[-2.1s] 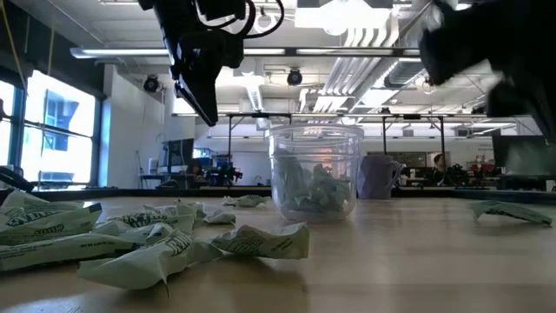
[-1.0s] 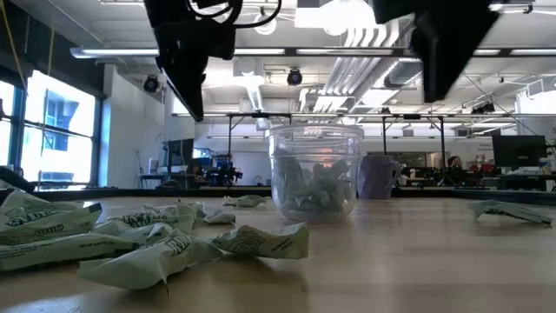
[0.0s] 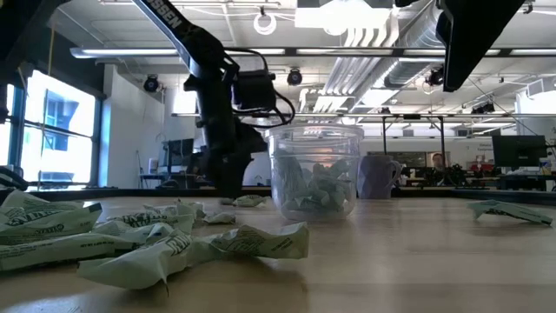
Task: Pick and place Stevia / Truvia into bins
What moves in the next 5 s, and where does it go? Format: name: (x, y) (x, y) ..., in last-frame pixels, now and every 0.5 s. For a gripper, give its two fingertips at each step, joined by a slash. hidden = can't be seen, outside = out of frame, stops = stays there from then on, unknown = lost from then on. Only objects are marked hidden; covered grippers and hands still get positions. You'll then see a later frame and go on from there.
green stevia packet: (228, 201) (243, 159) (281, 108) (300, 128) (320, 149) (332, 161) (333, 162) (335, 169) stops
green stevia packet: (509, 211) (509, 211) (509, 211) (509, 211) (509, 211) (475, 183) (331, 91) (316, 165) stops
green stevia packet: (249, 201) (249, 201) (249, 201) (249, 201) (249, 201) (249, 201) (249, 201) (245, 195) (225, 167) (221, 147) (281, 159)
robot's left gripper: (226, 203)/(235, 204) (232, 194)/(233, 194) (301, 67)/(301, 67) (272, 96)/(273, 80) (185, 77)/(183, 66) (129, 105)/(128, 102) (137, 128)/(139, 125) (212, 163)/(225, 152) (246, 205)/(253, 206) (243, 85)/(243, 85) (290, 107)/(293, 100)
robot's right gripper: (450, 86)/(447, 92) (450, 88)/(446, 92) (475, 94)/(466, 93) (496, 98)/(477, 101) (512, 212)/(490, 202) (502, 224)/(501, 223) (325, 97)/(328, 103) (392, 94)/(392, 97) (423, 123)/(415, 118) (416, 94)/(421, 97) (419, 86)/(431, 93)

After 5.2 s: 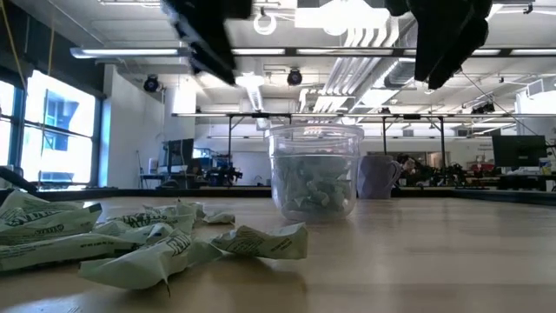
green stevia packet: (261, 242) (261, 242) (261, 242) (263, 233) (274, 190) (285, 147) (297, 130) (313, 150) stops
green stevia packet: (38, 205) (38, 205) (38, 205) (38, 205) (38, 205) (38, 205) (38, 205) (38, 205) (38, 205) (74, 188) (135, 158)
robot's left gripper: (234, 88)/(235, 73) (74, 144)/(53, 135) (58, 145)/(34, 134) (59, 145)/(35, 135) (60, 145)/(35, 135) (61, 145)/(35, 135) (66, 144)/(44, 136) (59, 147)/(38, 145) (79, 176)/(67, 167) (55, 224)/(40, 231) (145, 168)/(145, 168)
robot's right gripper: (419, 79)/(431, 90) (414, 74)/(420, 86) (402, 53)/(406, 92) (378, 141)/(365, 188) (222, 271)/(263, 233) (267, 257)/(276, 246) (332, 57)/(332, 57) (327, 109)/(329, 109) (375, 70)/(373, 62) (384, 61)/(382, 55) (372, 1)/(380, 7)

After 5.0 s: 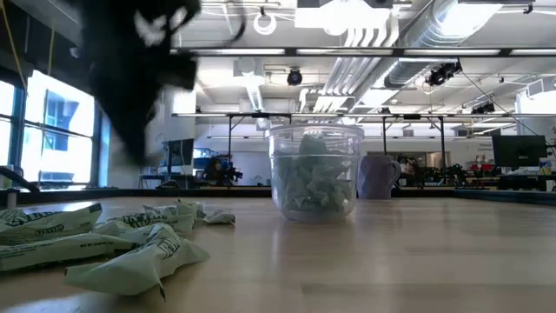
green stevia packet: (135, 158) (292, 75) (320, 153) (320, 153) (320, 153) (320, 153) (320, 153) (320, 153) (320, 155) stops
green stevia packet: hidden hidden hidden hidden hidden hidden (169, 134) (298, 78) (335, 144) (336, 149) (336, 154)
robot's left gripper: (145, 168)/(145, 168) (314, 85)/(314, 84) (217, 98)/(210, 84) outside outside outside (173, 138)/(173, 138) (298, 91)/(298, 90) (276, 89)/(276, 73) (333, 125)/(334, 119) (317, 87)/(318, 84)
robot's right gripper: (372, 1)/(380, 7) (464, 47)/(470, 51) (446, 59)/(446, 69) (447, 66)/(448, 80) (442, 58)/(444, 76) (443, 65)/(445, 78) (451, 71)/(452, 80) (448, 74)/(450, 80) (458, 77)/(459, 81) (458, 76)/(460, 81) (462, 77)/(464, 81)

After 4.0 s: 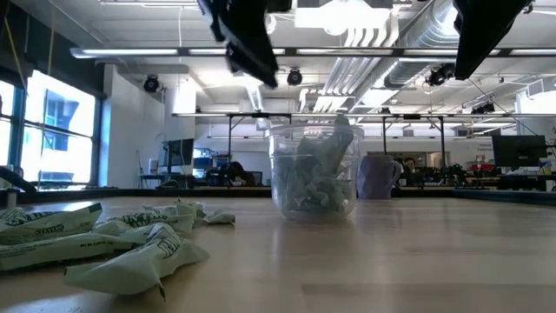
green stevia packet: (310, 151) (310, 152) (310, 153) (309, 153) (309, 153) (309, 153) (309, 153) (309, 153) (306, 159) (303, 163) (302, 162)
green stevia packet: (320, 155) (320, 157) (320, 158) (320, 160) (320, 160) (320, 160) (320, 160) (320, 160) (317, 163) stops
green stevia packet: (335, 144) (336, 149) (336, 154) (336, 158) (336, 158) (336, 158) (336, 158) (336, 158) (332, 161) (328, 163) (328, 163)
green stevia packet: hidden hidden hidden hidden hidden hidden hidden (268, 96) (288, 129) (304, 152) (304, 148)
robot's left gripper: (276, 89)/(276, 73) (333, 125)/(334, 119) (317, 87)/(318, 84) (103, 82)/(98, 79) outside outside (22, 236)/(21, 236) (247, 99)/(247, 99) (320, 122)/(320, 122) (315, 149)/(315, 150) (201, 104)/(184, 92)
robot's right gripper: (458, 77)/(459, 81) (458, 76)/(460, 81) (462, 77)/(464, 81) (459, 77)/(461, 80) (437, 66)/(437, 77) (432, 71)/(434, 81) (444, 75)/(446, 83) (433, 69)/(437, 75) (438, 71)/(441, 76) stops

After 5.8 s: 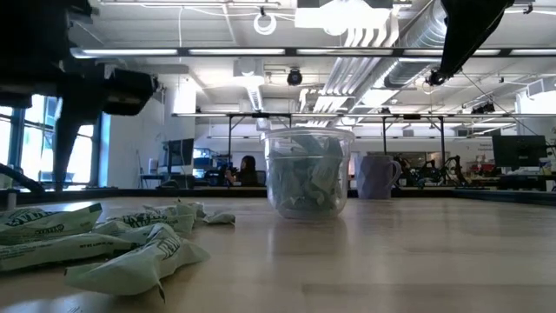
green stevia packet: (30, 215) (58, 204) (170, 143) (301, 106) (299, 153) (297, 155) stops
green stevia packet: (174, 211) (174, 211) (174, 211) (174, 211) (174, 211) (174, 211) (172, 210) (167, 208) (162, 206) (234, 97) (308, 144)
green stevia packet: hidden hidden hidden hidden hidden hidden hidden hidden (113, 208) (103, 214) (103, 214)
robot's left gripper: (63, 194)/outside (44, 243)/(32, 244) (195, 125)/(194, 125) (292, 132)/(292, 131) (299, 116)/(297, 110) (177, 147)/(178, 143) (180, 193)/(196, 191) (183, 205)/(207, 202) (179, 219)/(183, 220) (253, 103)/(254, 103) (319, 140)/(321, 140)

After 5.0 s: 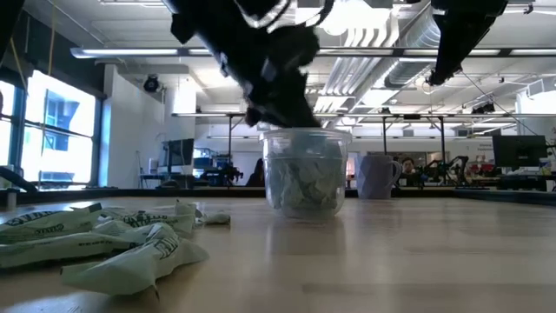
green stevia packet: (308, 144) (304, 150) stops
green stevia packet: (103, 214) (103, 214) (103, 214) (103, 214) (131, 193) (248, 116) (296, 150) stops
green stevia packet: hidden hidden hidden hidden hidden hidden hidden hidden hidden (135, 197) (226, 167)
robot's left gripper: (319, 140)/(321, 140) (308, 121)/(317, 111) (161, 102)/(152, 93) (115, 179)/(81, 178) (141, 220)/(128, 225) (280, 63)/(280, 62) (303, 145)/(304, 143) (213, 106)/(203, 97) (154, 211)/(114, 215) (154, 228)/(153, 228) (286, 70)/(286, 69)
robot's right gripper: (437, 80)/(442, 77) (444, 92)/(447, 87) (439, 91)/(444, 89) (441, 90)/(445, 90) (441, 92)/(445, 91) (446, 93)/(448, 91) (447, 92)/(451, 91) (447, 90)/(451, 90) stops

